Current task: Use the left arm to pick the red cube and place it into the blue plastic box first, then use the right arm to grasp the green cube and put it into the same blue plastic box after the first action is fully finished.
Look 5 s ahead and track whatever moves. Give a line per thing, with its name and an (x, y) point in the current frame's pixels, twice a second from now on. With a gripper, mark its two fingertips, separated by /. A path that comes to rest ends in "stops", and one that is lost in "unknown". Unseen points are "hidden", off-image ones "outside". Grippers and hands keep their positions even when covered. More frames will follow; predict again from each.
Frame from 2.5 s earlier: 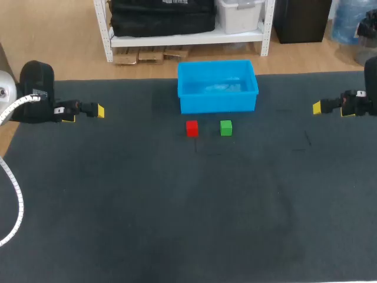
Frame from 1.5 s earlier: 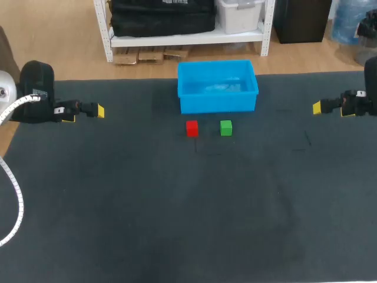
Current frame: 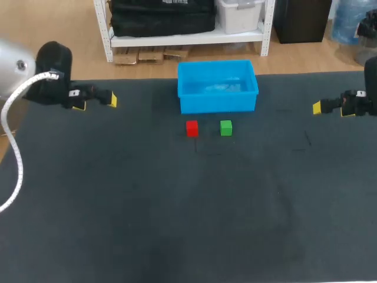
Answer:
robot's left gripper: (84, 107)/(112, 104) (101, 102)/(131, 100) (119, 100)/(151, 97) (133, 104)/(166, 101) (136, 100)/(169, 96) (138, 97)/(172, 96) (139, 101)/(173, 100) (146, 101)/(179, 101) (158, 97)/(191, 98) (167, 96)/(200, 96) (168, 96)/(201, 96)

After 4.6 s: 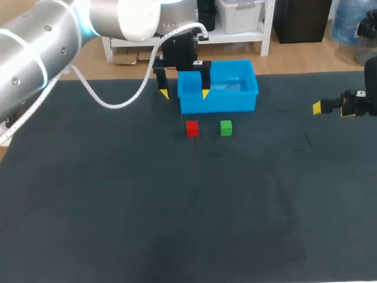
robot's left gripper: (168, 96)/(201, 96) (168, 96)/(201, 96) (168, 95)/(201, 96) (168, 96)/(201, 97) (167, 104)/(200, 105) (171, 111)/(203, 111) (172, 118)/(204, 116) (171, 124)/(202, 121) (170, 128)/(202, 126) (169, 132)/(201, 130) (169, 132)/(200, 130)

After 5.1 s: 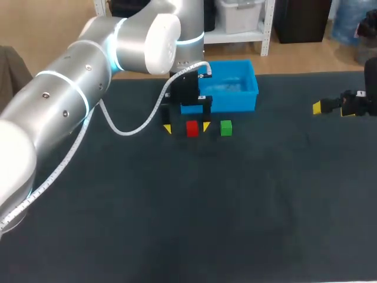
red cube: (192, 129) (192, 129) (192, 129) (192, 129) (191, 129) (189, 129) (188, 121) (188, 109) (187, 97) (186, 84) (189, 71)
robot's left gripper: (170, 131)/(200, 130) (171, 132)/(201, 131) (169, 136)/(199, 135) (170, 136)/(200, 135) (175, 134)/(199, 134) (182, 134)/(193, 134) (181, 128)/(192, 128) (181, 119)/(192, 119) (181, 106)/(192, 106) (179, 90)/(190, 90) (182, 78)/(194, 78)

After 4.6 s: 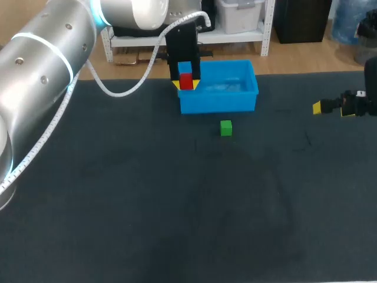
red cube: (186, 81) (189, 69) (191, 61) (192, 53) (194, 52) (194, 53) (199, 54) (197, 59) (207, 93) stops
robot's left gripper: (179, 88)/(191, 88) (182, 76)/(194, 76) (183, 66)/(194, 67) (185, 58)/(197, 59) (188, 56)/(198, 57) (188, 57)/(198, 58) (192, 57)/(202, 58) (191, 58)/(201, 60) (182, 59)/(206, 63) (178, 62)/(208, 67) (173, 67)/(204, 69)

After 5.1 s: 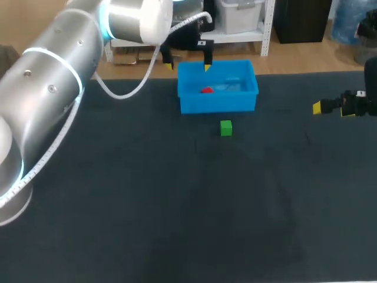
robot's left gripper: (172, 67)/(203, 69) (168, 73)/(199, 73) (164, 80)/(196, 79) (164, 82)/(195, 80) (161, 90)/(192, 87) (159, 98)/(190, 93) (155, 104)/(185, 97) (153, 110)/(182, 103) (148, 110)/(177, 103) (142, 115)/(171, 108) (141, 116)/(171, 109)

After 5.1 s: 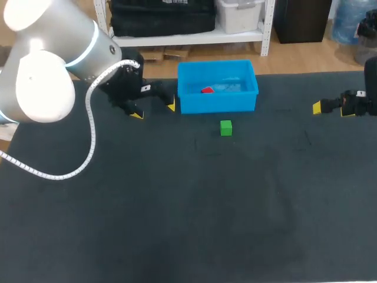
robot's right gripper: (314, 112)/(341, 113) (314, 106)/(341, 109) (291, 99)/(318, 101) (275, 95)/(305, 95) (264, 97)/(295, 94) (253, 97)/(286, 92) (243, 101)/(276, 96) (233, 100)/(266, 96) (223, 101)/(256, 98) (215, 106)/(248, 102) (212, 116)/(243, 112)

